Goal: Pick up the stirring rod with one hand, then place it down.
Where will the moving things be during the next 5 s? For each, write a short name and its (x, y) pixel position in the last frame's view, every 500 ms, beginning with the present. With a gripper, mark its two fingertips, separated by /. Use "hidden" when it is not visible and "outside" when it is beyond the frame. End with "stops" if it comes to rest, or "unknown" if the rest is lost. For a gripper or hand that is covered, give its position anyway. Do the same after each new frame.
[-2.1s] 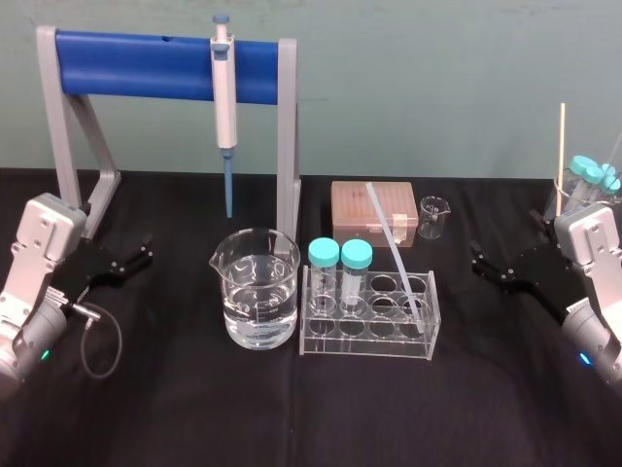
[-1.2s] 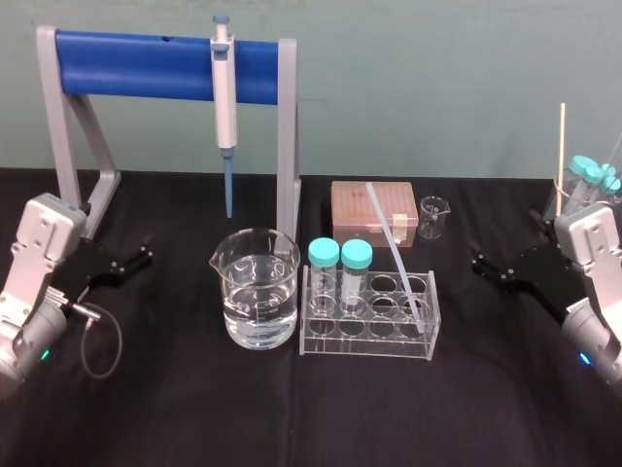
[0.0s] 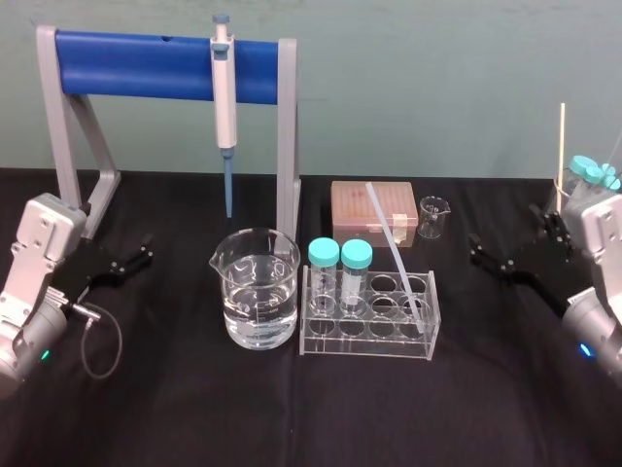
translucent white stirring rod: (397, 257) (397, 257) (397, 257) (397, 257) (397, 257) (397, 257) (399, 257) (403, 251) (411, 222) (418, 194) (438, 164)
robot's right gripper: (469, 233)/(523, 208) (408, 209)/(456, 186) (371, 213)/(416, 187) (354, 218)/(397, 191) (350, 218)/(394, 193) (355, 214)/(388, 195) (368, 208)/(380, 201) (374, 207)/(378, 204) (382, 190)/(386, 188) (400, 147)/(404, 145) (430, 101)/(435, 98)

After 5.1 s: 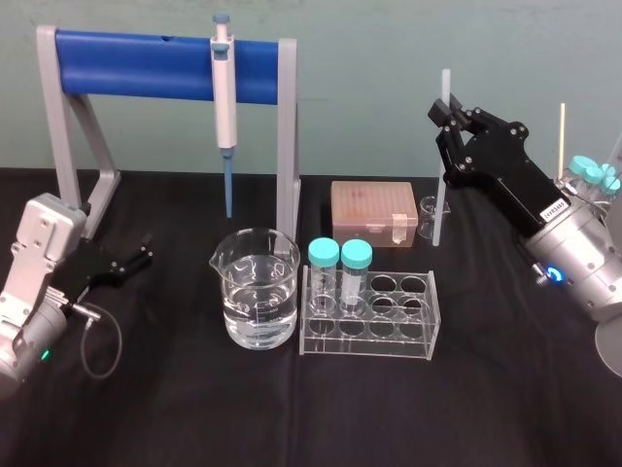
translucent white stirring rod: (442, 158) (448, 164) (445, 168) (442, 169) (439, 169) (438, 170) (437, 170) (436, 172) (430, 183) (422, 195) (414, 207)
robot's right gripper: (432, 102)/(437, 99) (437, 109)/(442, 107) (433, 112)/(438, 109) (429, 114)/(434, 111) (427, 114)/(432, 111) (426, 115)/(431, 112) (424, 116)/(429, 113) (425, 116)/(429, 113) (413, 135)/(417, 133) (402, 158)/(406, 156) (398, 155)/(403, 153)

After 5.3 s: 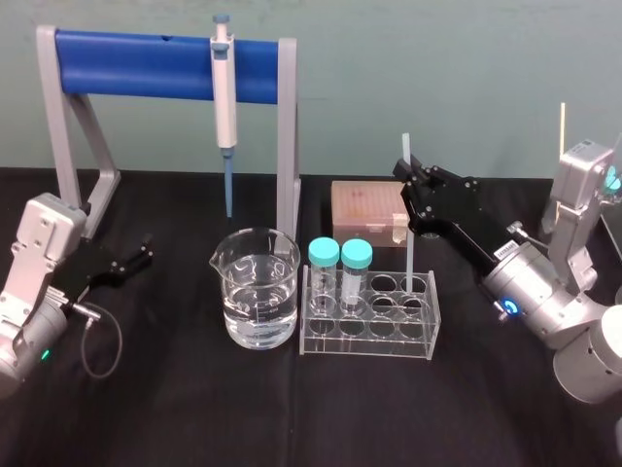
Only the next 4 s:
translucent white stirring rod: (409, 214) (403, 233) (404, 249) (405, 253) (400, 256) stops
robot's right gripper: (396, 162)/(400, 159) (387, 183)/(391, 181) (386, 199)/(390, 197) (388, 200)/(392, 198) (375, 202)/(398, 191) (365, 207)/(408, 186) (425, 185)/(477, 171) (439, 230)/(490, 218) (438, 229)/(490, 217)

